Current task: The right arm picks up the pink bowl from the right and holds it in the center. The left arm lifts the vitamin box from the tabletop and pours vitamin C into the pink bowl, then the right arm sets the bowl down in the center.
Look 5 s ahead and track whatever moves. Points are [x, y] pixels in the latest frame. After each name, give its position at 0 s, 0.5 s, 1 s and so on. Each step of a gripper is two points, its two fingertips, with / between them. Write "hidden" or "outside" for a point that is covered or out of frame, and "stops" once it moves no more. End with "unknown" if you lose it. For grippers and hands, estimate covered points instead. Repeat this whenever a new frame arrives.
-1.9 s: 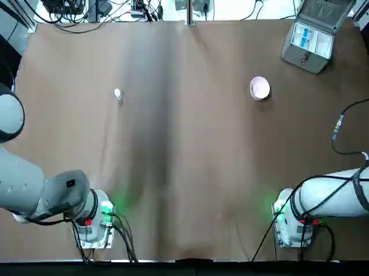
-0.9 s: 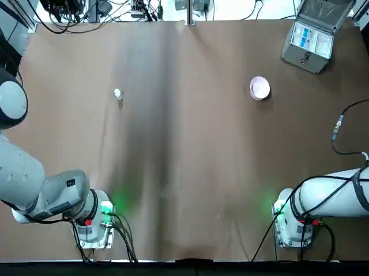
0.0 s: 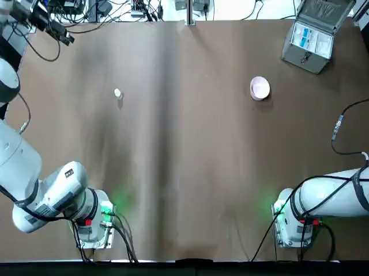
small white vitamin bottle: [118, 94] [118, 94] [118, 94] [118, 94] [118, 94] [118, 94] [118, 94] [118, 94] [118, 94] [120, 89] [127, 68]
left gripper: [68, 45]/[74, 41] [77, 63]/[80, 55] [88, 75]/[91, 64] [99, 87]/[103, 71] [109, 98]/[114, 79] [111, 101]/[118, 82] [114, 103]/[121, 86] [116, 101]/[122, 89] [118, 99]/[122, 92] [121, 94]/[125, 87] [128, 74]/[132, 66]
right gripper: outside [302, 10]/[323, 10] [291, 28]/[311, 28] [279, 46]/[297, 47] [269, 64]/[284, 65] [266, 74]/[279, 75] [264, 83]/[274, 85] [266, 86]/[272, 87] [267, 88]/[270, 89] stops

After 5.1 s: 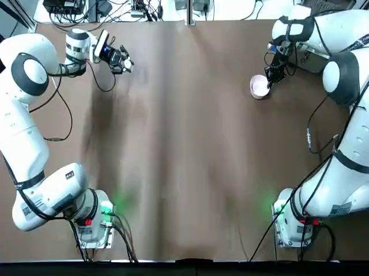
pink bowl: [259, 87] [249, 76] [234, 71] [218, 67] [201, 64] [197, 68] [191, 67] [188, 65] [187, 62] stops
small white vitamin bottle: [128, 65] [137, 48] [149, 41] [162, 37] [175, 32] [182, 32] [184, 34] stops
left gripper: [129, 71]/[133, 63] [139, 54]/[142, 46] [151, 48]/[154, 40] [163, 44]/[167, 35] [176, 39]/[180, 30] [183, 39]/[186, 29] [185, 41]/[189, 32] stops
right gripper: [268, 87]/[270, 89] [258, 76]/[261, 77] [243, 73]/[245, 73] [226, 71]/[229, 71] [209, 70]/[212, 70] [203, 72]/[206, 73] [197, 69]/[199, 71] [194, 68]/[197, 69] [193, 65]/[195, 66] stops

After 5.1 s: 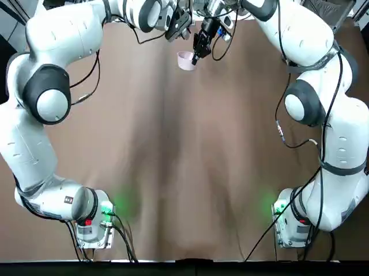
small white vitamin bottle: [184, 33] [182, 33] [185, 35] [187, 33] [186, 36] [186, 40] [186, 42] [186, 43] [187, 40] [187, 40] [185, 45]
left gripper: [185, 39]/[190, 32] [182, 38]/[188, 32] [184, 40]/[191, 34] [186, 37]/[193, 32] [185, 39]/[193, 35] [184, 43]/[192, 38] [185, 45]/[192, 39] [185, 46]/[192, 39] [186, 43]/[193, 35] [187, 42]/[193, 35] [186, 48]/[192, 40]

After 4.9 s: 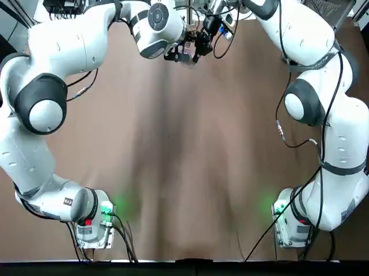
small white vitamin bottle: [186, 46] [184, 40] [183, 42] [182, 44] [180, 45] [179, 43] [179, 43] [179, 44] [179, 45] [174, 41] [168, 35]
left gripper: [186, 48]/[193, 40] [185, 43]/[191, 35] [185, 45]/[190, 37] [184, 47]/[190, 39] [182, 48]/[188, 40] [182, 47]/[187, 39] [181, 47]/[186, 39] [181, 48]/[186, 40] [181, 50]/[185, 42] [176, 47]/[179, 39] [169, 43]/[170, 34]

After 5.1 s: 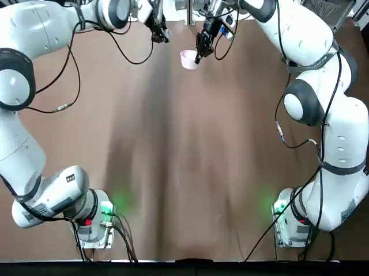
pink bowl: [190, 60] [197, 57] [207, 53] [223, 47] [237, 48] [216, 55] [200, 70] [193, 81] stops
small white vitamin bottle: [166, 34] [151, 22] [137, 16] [124, 28] [115, 45] [114, 65] [114, 76] [114, 81] stops
left gripper: [167, 42]/[168, 33] [152, 31]/[155, 21] [139, 25]/[140, 14] [127, 36]/[129, 27] [117, 52]/[119, 44] [116, 72]/[119, 64] [116, 82]/[118, 74] [116, 87]/[118, 79] [114, 88]/[116, 76] [113, 88]/[114, 71] [113, 67]/[116, 49]
right gripper: [195, 63]/[198, 64] [203, 61]/[205, 62] [213, 57]/[215, 58] [230, 51]/[232, 52] [244, 52]/[247, 52] [226, 59]/[228, 59] [209, 73]/[211, 74] [201, 83]/[203, 83] [199, 84]/[202, 85] [198, 84]/[201, 85] [197, 82]/[201, 83]

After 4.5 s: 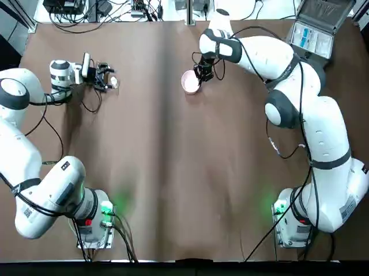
left gripper: [112, 88]/[114, 71] [113, 66]/[116, 47] [114, 44]/[118, 24] [129, 32]/[134, 16] [144, 21]/[151, 7] [142, 11]/[145, 0] outside outside outside outside outside
right gripper: [198, 84]/[201, 85] [197, 82]/[201, 83] [195, 79]/[200, 82] [212, 53]/[223, 58] [229, 26]/[246, 33] [265, 6]/[284, 11] outside outside outside outside outside

